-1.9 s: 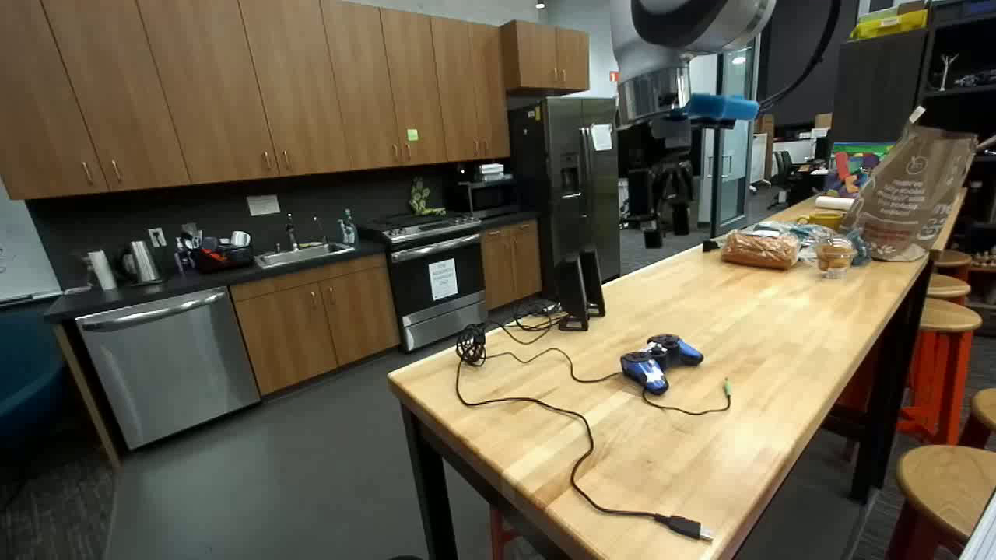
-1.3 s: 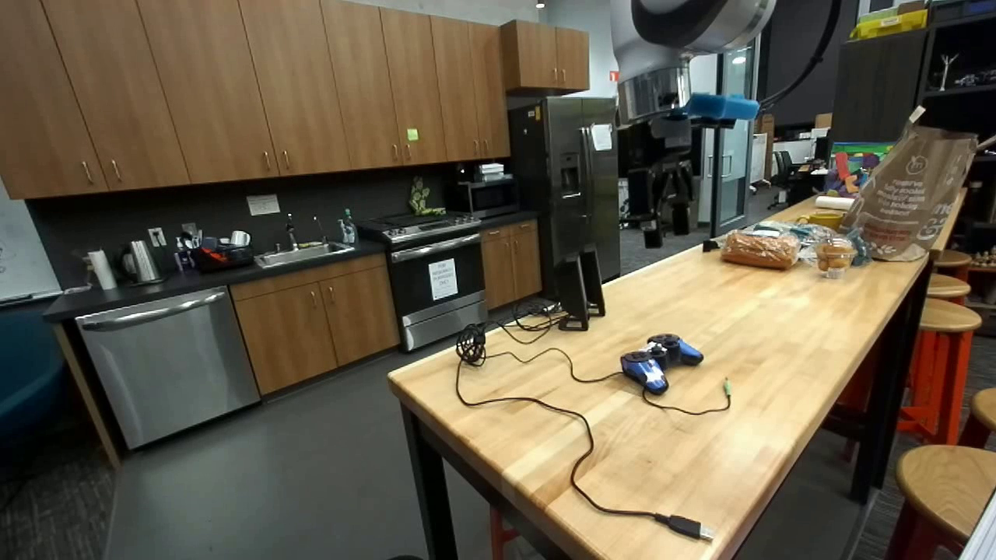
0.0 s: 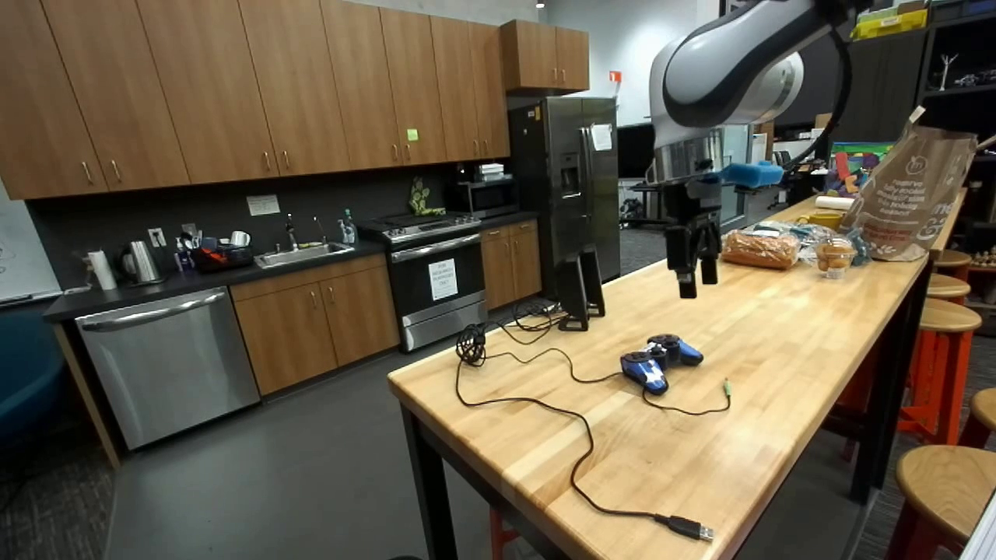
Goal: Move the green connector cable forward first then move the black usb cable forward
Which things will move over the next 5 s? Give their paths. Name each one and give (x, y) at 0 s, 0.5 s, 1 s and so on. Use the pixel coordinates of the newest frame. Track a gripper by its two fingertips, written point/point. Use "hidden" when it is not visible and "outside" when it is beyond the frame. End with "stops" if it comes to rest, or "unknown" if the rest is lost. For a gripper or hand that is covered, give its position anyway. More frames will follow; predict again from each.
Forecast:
gripper: (709, 285)/(690, 298) (737, 328)/(723, 344) (741, 334)/(727, 350) (735, 333)/(717, 349) (721, 333)/(687, 346) (737, 334)/(696, 350) (754, 359)/(700, 371) (753, 369)/(694, 371) (762, 378)/(703, 377) (763, 387)/(708, 385) (738, 386)/(718, 384)

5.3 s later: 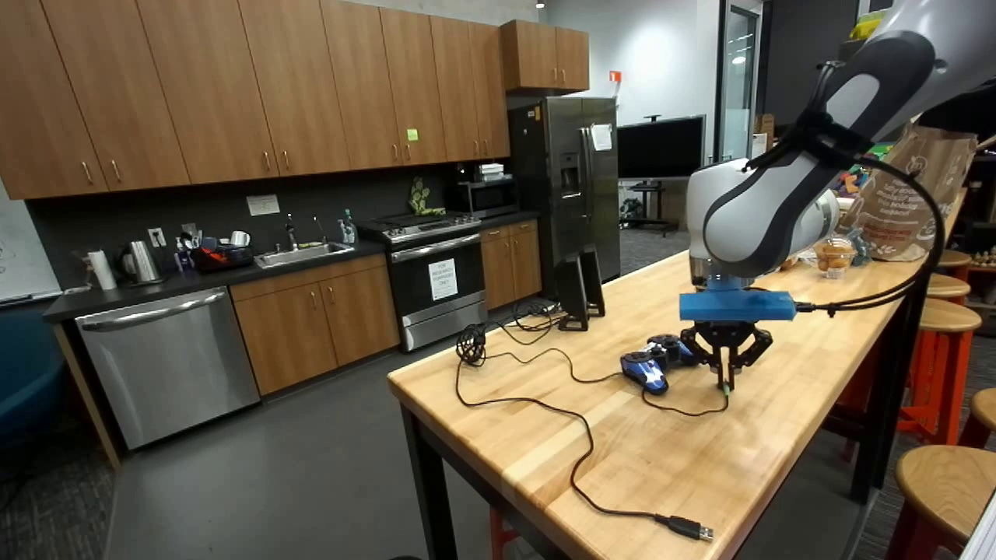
cable with green connector: (610, 378) (602, 379) (580, 378) (559, 387) (543, 397) (542, 403) stops
gripper: (730, 386)/(723, 386) (697, 375)/(691, 375) (642, 346)/(636, 347) (575, 335)/(570, 336) (525, 379)/(520, 381) (503, 413)/(492, 418) (510, 380)/(478, 393) (548, 343)/(506, 360) (586, 378)/(546, 402) (654, 396)/(624, 429) (715, 441)/(698, 483)

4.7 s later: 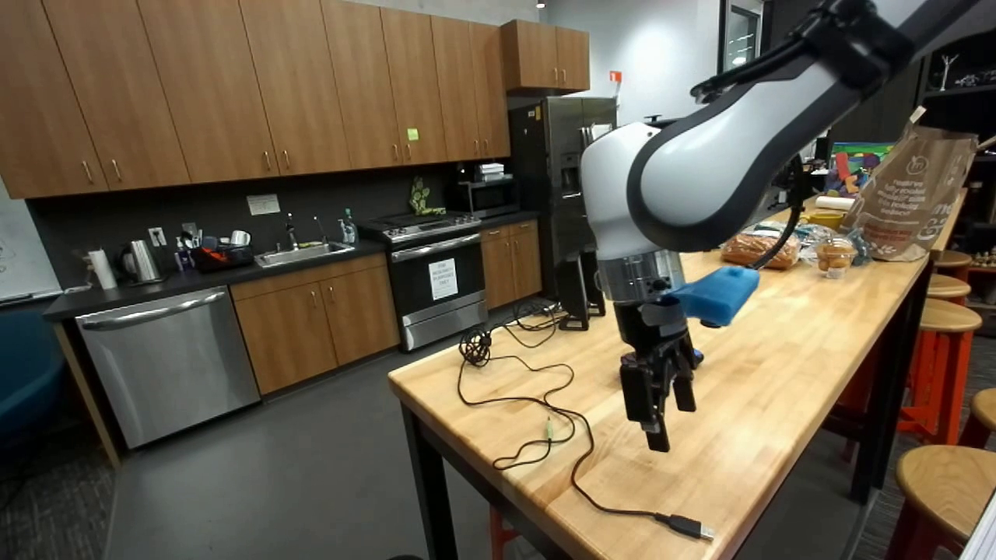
cable with green connector: (540, 409) (540, 409) (540, 409) (540, 409) (540, 409) (540, 409) (540, 409) (539, 409) (536, 408) (527, 397) (518, 388)
black USB cable: (557, 415) (557, 415) (557, 415) (557, 415) (557, 415) (557, 415) (547, 410) (522, 394) (492, 379) (475, 367) (469, 357)
gripper: (685, 412)/(661, 448) (723, 461)/(716, 510) (710, 475)/(710, 531) (707, 492)/(712, 552) (699, 508)/outside (694, 511)/(698, 551) (681, 510)/(682, 523) (622, 447)/(620, 458) (561, 409)/(558, 418) (503, 406)/(498, 414) (490, 380)/(484, 387)

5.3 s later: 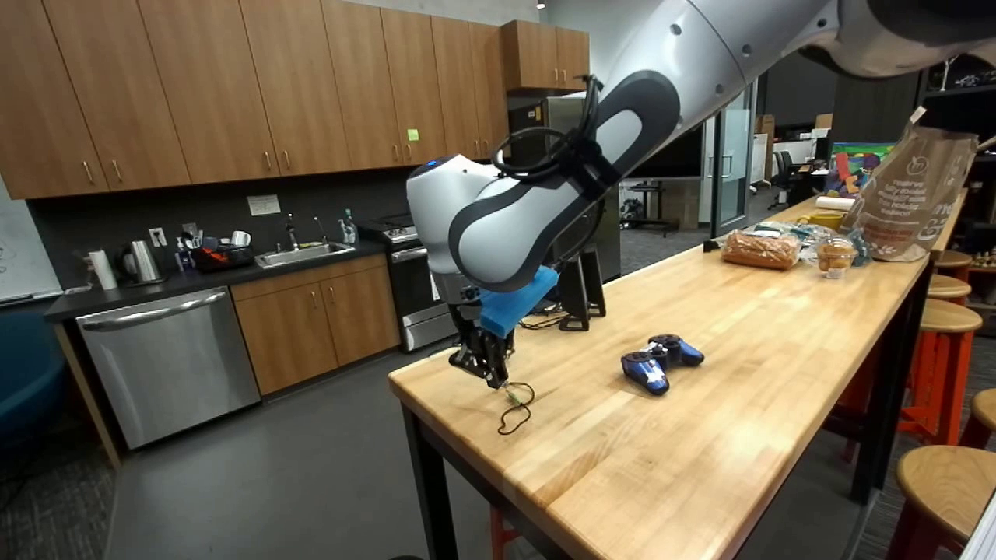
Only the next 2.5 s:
gripper: (503, 377)/(496, 384) (517, 371)/(498, 392) (522, 361)/(489, 396) (522, 354)/(488, 388) (549, 356)/(515, 391) (588, 357)/(555, 393)

